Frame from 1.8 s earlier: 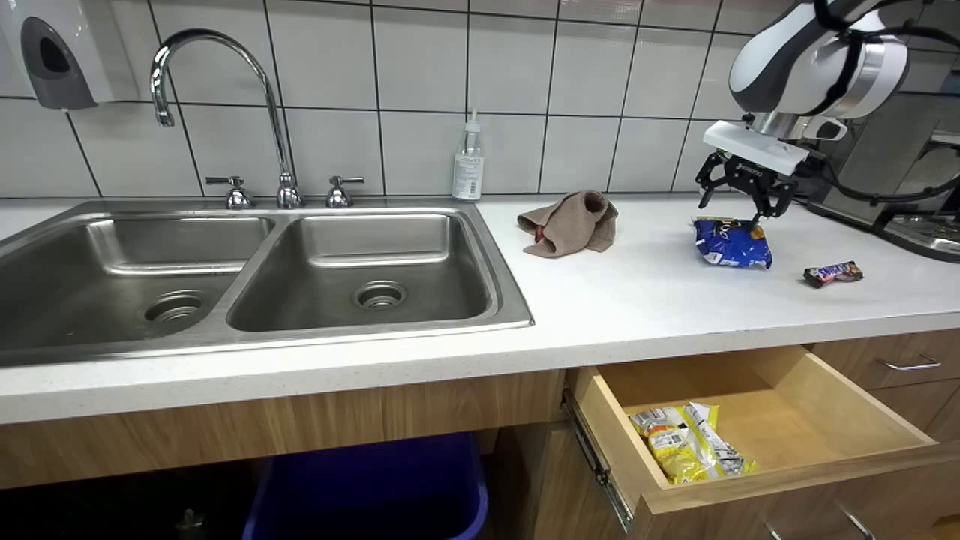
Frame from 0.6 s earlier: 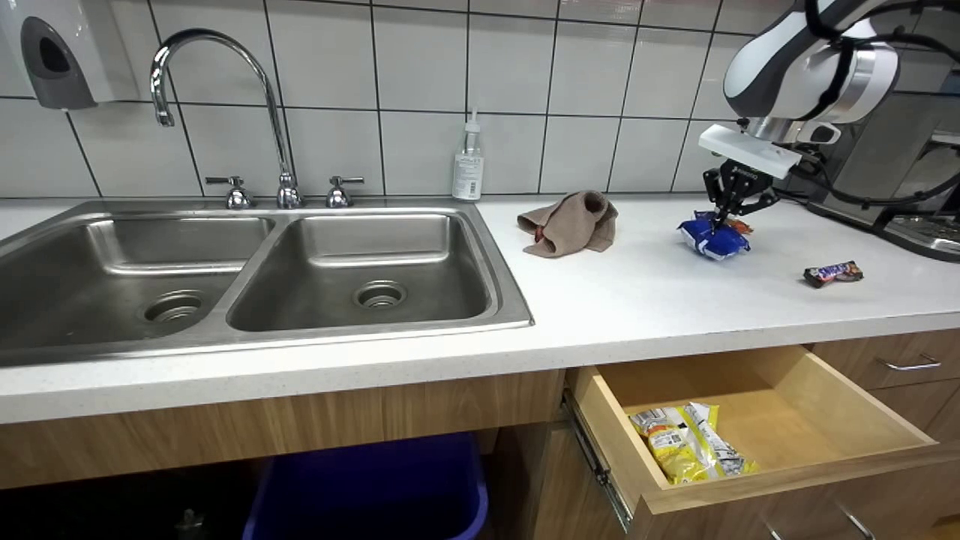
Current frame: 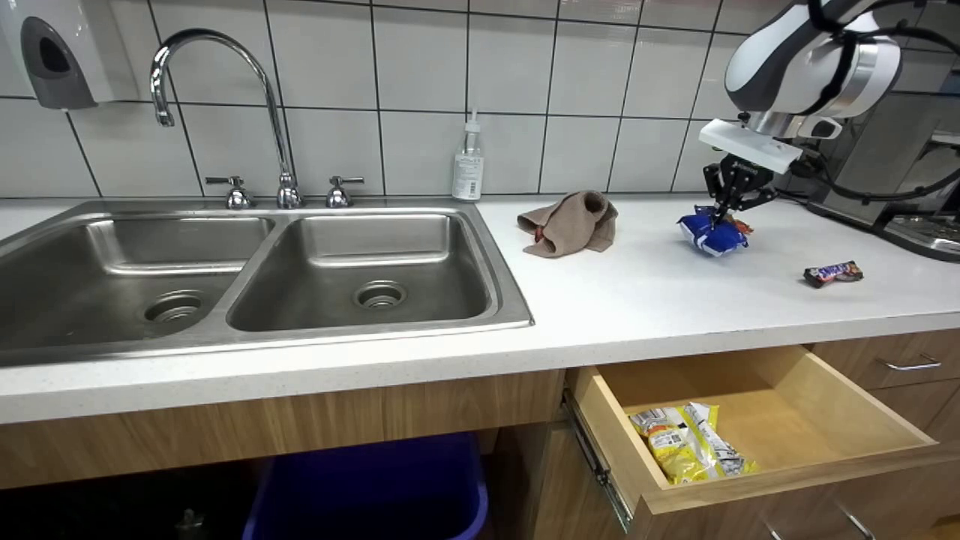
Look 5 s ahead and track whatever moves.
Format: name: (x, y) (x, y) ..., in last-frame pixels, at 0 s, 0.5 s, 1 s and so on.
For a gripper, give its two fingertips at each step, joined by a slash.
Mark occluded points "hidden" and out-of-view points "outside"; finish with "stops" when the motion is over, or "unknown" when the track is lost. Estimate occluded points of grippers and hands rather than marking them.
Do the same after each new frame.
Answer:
blue chip bag: (714, 233) (716, 216) (729, 214) (749, 224) (770, 245) (792, 289) (807, 326) (805, 344) (802, 361) (796, 370) (752, 415)
gripper: (720, 223)/(720, 222) (724, 207)/(723, 206) (738, 203)/(738, 203) (763, 206)/(762, 206) (782, 229)/(782, 229) (803, 276)/(803, 276) (821, 317)/(820, 317) (820, 333)/(819, 333) (808, 347)/(807, 347) (798, 352)/(795, 351) (808, 352)/(764, 341)

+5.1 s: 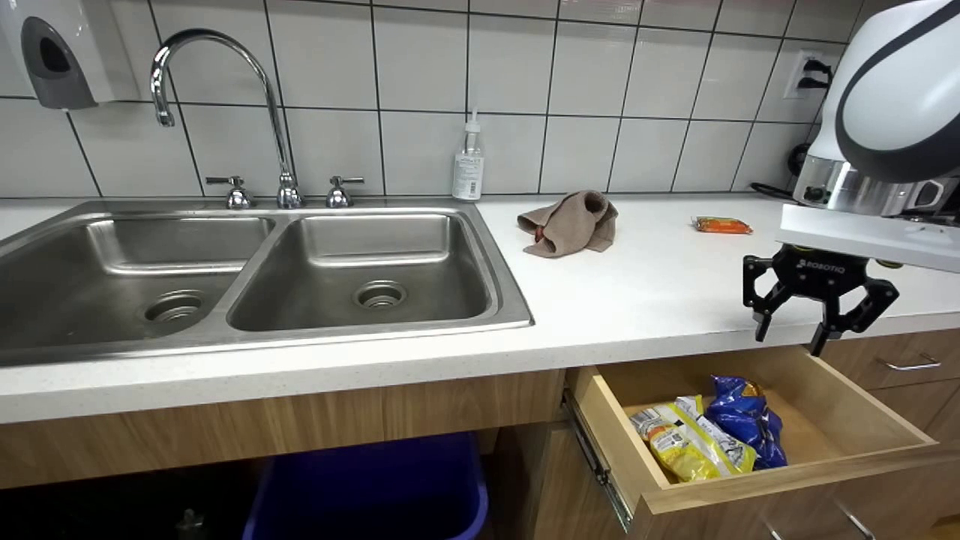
gripper: (810, 351)/(761, 339) (825, 342)/(742, 323) (836, 346)/(752, 331) (859, 356)/(774, 347) (895, 389)/(807, 386) (934, 426)/(842, 427) (955, 451)/(859, 451) outside/(865, 476) outside/(868, 499) outside/(869, 515) (941, 505)/(851, 510)

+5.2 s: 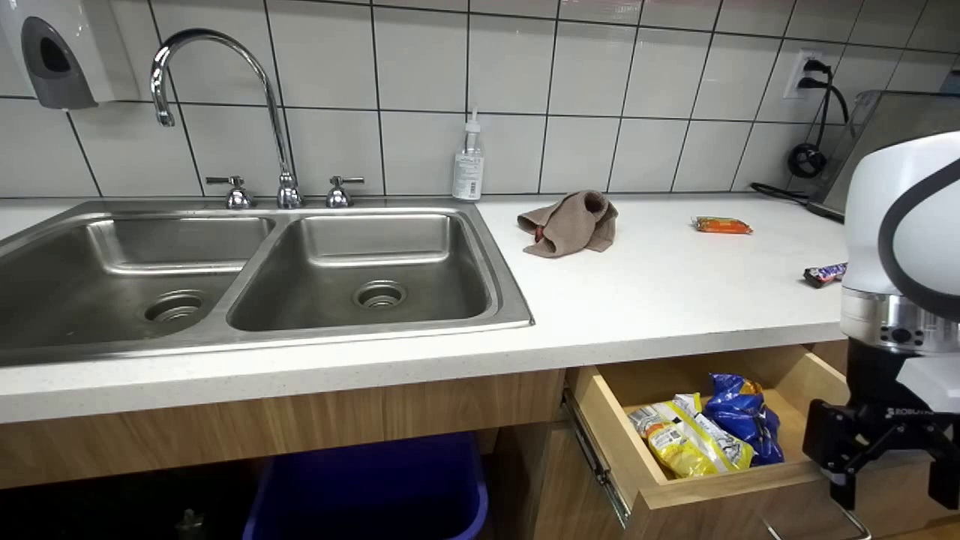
blue chip bag: (742, 420) (730, 406) (715, 393) (704, 384) (694, 377) (684, 369) (675, 363) hidden hidden hidden hidden
wooden drawer with metal handle: (753, 445) (742, 437) (729, 428) (721, 421) (714, 414) (707, 408) (700, 401) (694, 396) stops
yellow chip bag: (689, 440) (677, 425) (665, 408) (657, 398) (649, 389) (641, 380) (633, 372) hidden hidden hidden hidden
gripper: (935, 501)/(846, 506) (907, 479)/(823, 483) (879, 457)/(800, 461) (861, 445)/(785, 449) (844, 432)/(771, 436) (828, 420)/(757, 423) (810, 406)/(742, 407) (796, 395)/(729, 395) stops

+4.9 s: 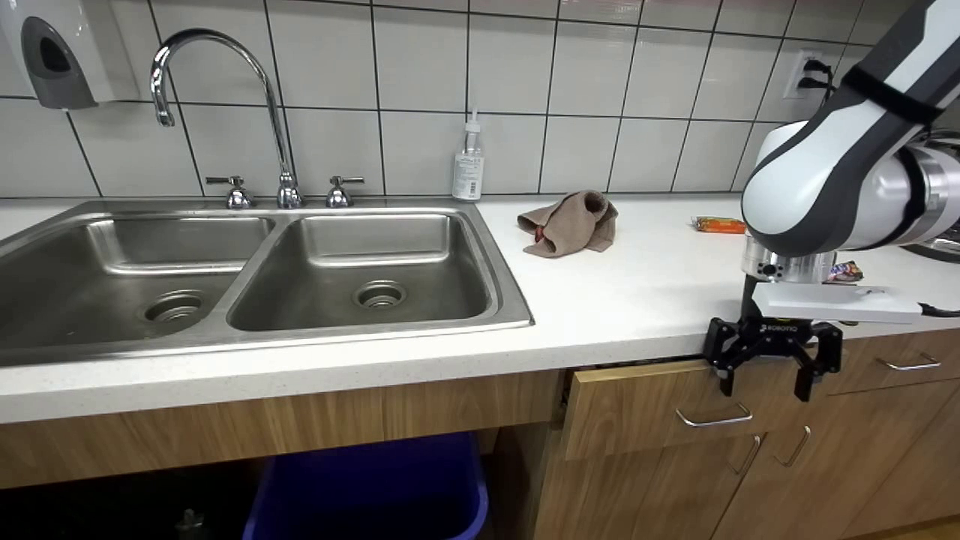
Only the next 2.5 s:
gripper: (797, 398)/(728, 395) (798, 391)/(729, 388) (802, 371)/(732, 367) (813, 353)/(741, 347) (823, 336)/(749, 326) (829, 327)/(754, 316)

